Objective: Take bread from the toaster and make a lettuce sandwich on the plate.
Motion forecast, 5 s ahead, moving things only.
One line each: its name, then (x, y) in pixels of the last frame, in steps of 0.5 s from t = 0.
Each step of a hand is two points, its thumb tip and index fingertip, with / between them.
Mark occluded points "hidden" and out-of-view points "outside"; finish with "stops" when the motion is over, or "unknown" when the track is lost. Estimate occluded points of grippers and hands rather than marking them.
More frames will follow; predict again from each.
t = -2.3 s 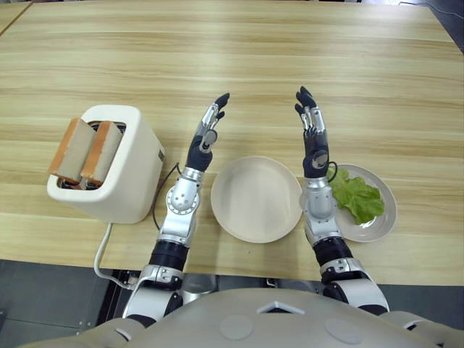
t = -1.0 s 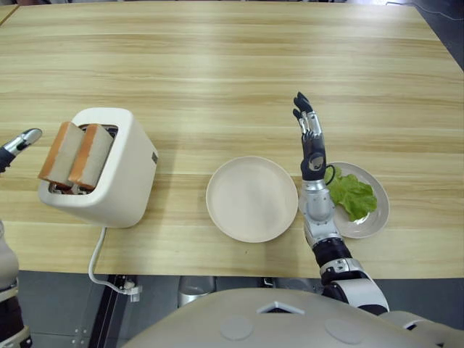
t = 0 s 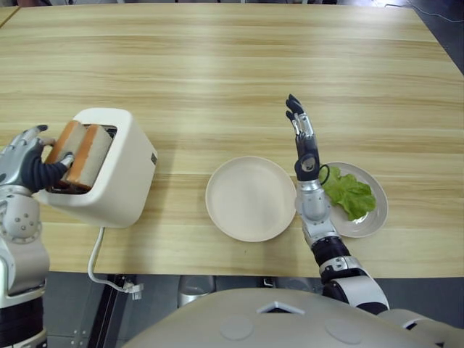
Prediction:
slice of bread: (68, 154) (50, 103) (160, 98) (231, 156) (263, 199) (262, 199) (261, 199) (260, 199) stops
slice of bread: (93, 159) (98, 157) (107, 156) (114, 158) (118, 159) (119, 159) (116, 157) stops
green lettuce leaf: (349, 193) (350, 192) (354, 193) (354, 193) (353, 192) (352, 192) (349, 183) (325, 160) (287, 140) (250, 165) (251, 199)
left robot hand: (72, 155)/(55, 141) (38, 96)/(21, 78) (149, 88)/(133, 67) (226, 141)/(217, 125) (262, 178)/(258, 165) (262, 173)/(261, 158) (245, 127)/(238, 84) (172, 105)/(144, 51) (89, 108)/(40, 61) (117, 147)/(85, 118) (133, 156)/(104, 130)
right robot hand: (308, 162)/(290, 95) (305, 160)/(287, 96) (331, 158)/(320, 83) (343, 181)/(349, 125) (347, 202)/(362, 167) (346, 209)/(355, 186) (354, 193)/(356, 178) (336, 166)/(335, 154) (298, 144)/(296, 129) (260, 166)/(255, 154) (265, 201)/(257, 183)

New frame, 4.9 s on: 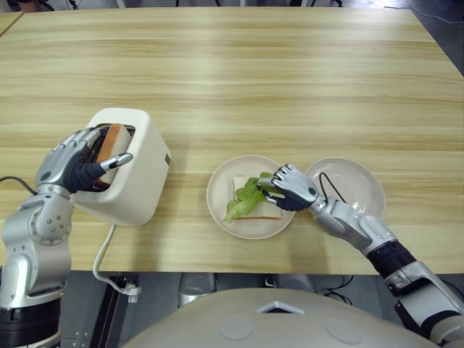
slice of bread: (113, 157) (114, 157) (109, 155) (158, 148) (207, 141) (243, 161) (238, 134) (224, 108) (217, 110) (216, 114) (224, 123)
green lettuce leaf: (251, 196) (254, 210) (257, 213) (259, 213) (260, 213) (261, 213) (260, 213) (260, 209) (260, 203) (259, 199) (257, 199)
left robot hand: (132, 156)/(104, 130) (135, 156)/(106, 129) (116, 152)/(101, 133) (162, 138)/(151, 119) (208, 124)/(201, 105) (244, 139)/(241, 125) (233, 114)/(227, 99) (214, 89)/(205, 73) (206, 92)/(196, 77) (206, 97)/(196, 83) (216, 106)/(207, 91)
right robot hand: (265, 197)/(258, 185) (264, 217)/(252, 175) (270, 201)/(260, 155) (285, 187)/(282, 130) (299, 174)/(305, 104) (303, 190)/(295, 117) (288, 198)/(276, 141) (276, 195)/(269, 157) (269, 195)/(263, 174) (264, 194)/(259, 183) (264, 189)/(257, 179)

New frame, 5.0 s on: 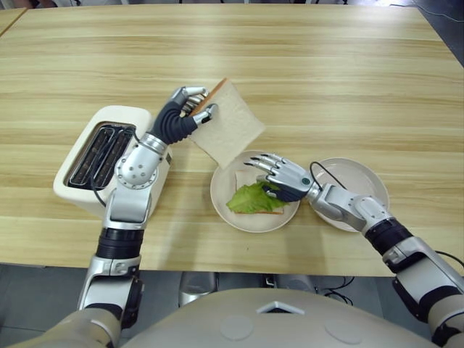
slice of bread: (224, 123) (225, 126) (225, 128) (235, 146) (244, 165) (254, 181) (259, 185) stops
green lettuce leaf: (257, 199) (255, 196) (252, 194) (254, 194) (255, 194) (256, 194) (257, 191) (258, 189) stops
left robot hand: (216, 106)/(207, 91) (217, 109)/(208, 95) (218, 111)/(209, 98) (230, 127)/(224, 114) (243, 144)/(240, 130) (258, 160)/(256, 148) (265, 165)/(262, 154) (271, 156)/(273, 149) (275, 153)/(278, 148) (274, 157)/(276, 149) (269, 107)/(259, 53)
right robot hand: (264, 189)/(257, 179) (260, 194)/(250, 172) (255, 203)/(240, 165) (289, 180)/(280, 128) (323, 157)/(321, 90) (333, 164)/(322, 91) (321, 183)/(299, 113) (300, 218)/(269, 162) (286, 233)/(253, 189) (278, 226)/(249, 188) (275, 227)/(249, 191)

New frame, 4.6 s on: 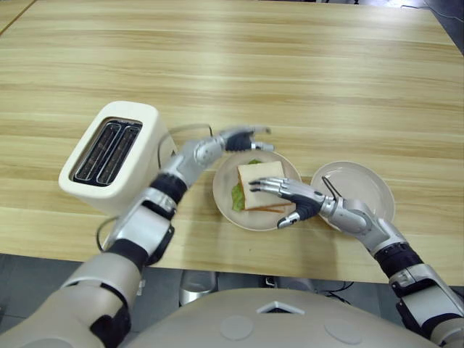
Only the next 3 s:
slice of bread: (261, 190) (261, 191) (265, 189) (265, 186) (262, 165) (258, 134) (265, 125)
slice of bread: (262, 186) (262, 186) (269, 182) (269, 178) (266, 162) (258, 131) (265, 123)
green lettuce leaf: (256, 186) (256, 186) (260, 183) (259, 180) (257, 163) (252, 130) (259, 120)
round beige plate: (257, 190) (257, 191) (262, 189) (261, 186) (258, 165) (255, 131) (262, 122)
left robot hand: (274, 148)/(270, 130) (268, 96)/(257, 33) (239, 144)/(243, 128) (222, 234)/(230, 232) (237, 220)/(244, 211) (231, 167)/(234, 159) (243, 154)/(240, 141)
right robot hand: (278, 225)/(250, 190) (275, 227)/(249, 191) (324, 178)/(310, 176) (308, 249)/(300, 250) (282, 227)/(274, 222) (273, 178)/(268, 172) (268, 167)/(267, 155)

